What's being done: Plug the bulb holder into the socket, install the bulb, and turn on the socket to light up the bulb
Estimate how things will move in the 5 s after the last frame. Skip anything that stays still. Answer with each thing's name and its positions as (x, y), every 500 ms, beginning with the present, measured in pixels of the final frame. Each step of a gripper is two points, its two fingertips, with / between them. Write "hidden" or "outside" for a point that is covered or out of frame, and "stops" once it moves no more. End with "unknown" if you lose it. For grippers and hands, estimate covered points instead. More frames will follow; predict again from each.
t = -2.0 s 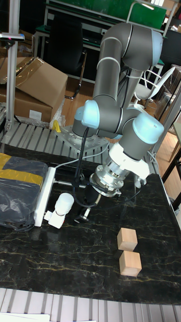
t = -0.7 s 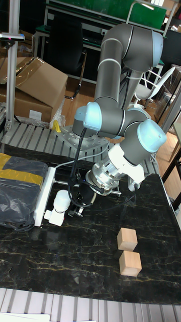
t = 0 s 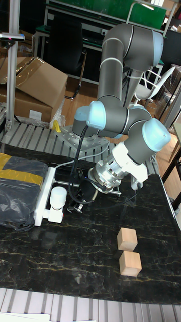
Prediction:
black two-finger gripper: (68, 211)/(68, 209) (73, 203)/(73, 201) (79, 193)/(79, 191) (85, 183)/(85, 181) (85, 180)/(85, 178) (85, 176)/(85, 174) (81, 174)/(82, 173) (76, 175)/(76, 173) (70, 176)/(71, 174) (64, 179)/(64, 177) (57, 182)/(58, 180)

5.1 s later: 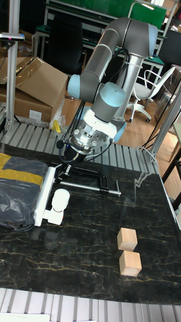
black two-finger gripper: (56, 183)/(56, 181) (56, 183)/(56, 181) (56, 183)/(56, 181) (56, 183)/(56, 181) (56, 183)/(56, 181) (56, 183)/(56, 181) (59, 183)/(59, 181) (60, 183)/(60, 182) (60, 183)/(60, 182) (58, 183)/(58, 181) (56, 183)/(57, 181)

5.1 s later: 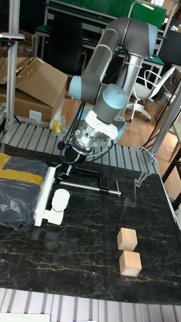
black two-finger gripper: (56, 183)/(56, 181) (56, 183)/(56, 181) (55, 183)/(56, 181) (55, 182)/(55, 181) (55, 182)/(55, 181) (55, 182)/(55, 181) (55, 183)/(55, 181) (55, 183)/(55, 181) (54, 182)/(55, 180) (54, 182)/(55, 180) (63, 174)/(63, 172)

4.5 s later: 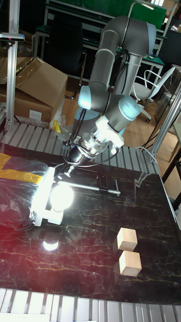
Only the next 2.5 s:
black two-finger gripper: (54, 182)/(55, 180) (63, 174)/(63, 172) (72, 166)/(71, 164) (74, 164)/(73, 163) (77, 161)/(76, 161) (79, 160)/(77, 160)

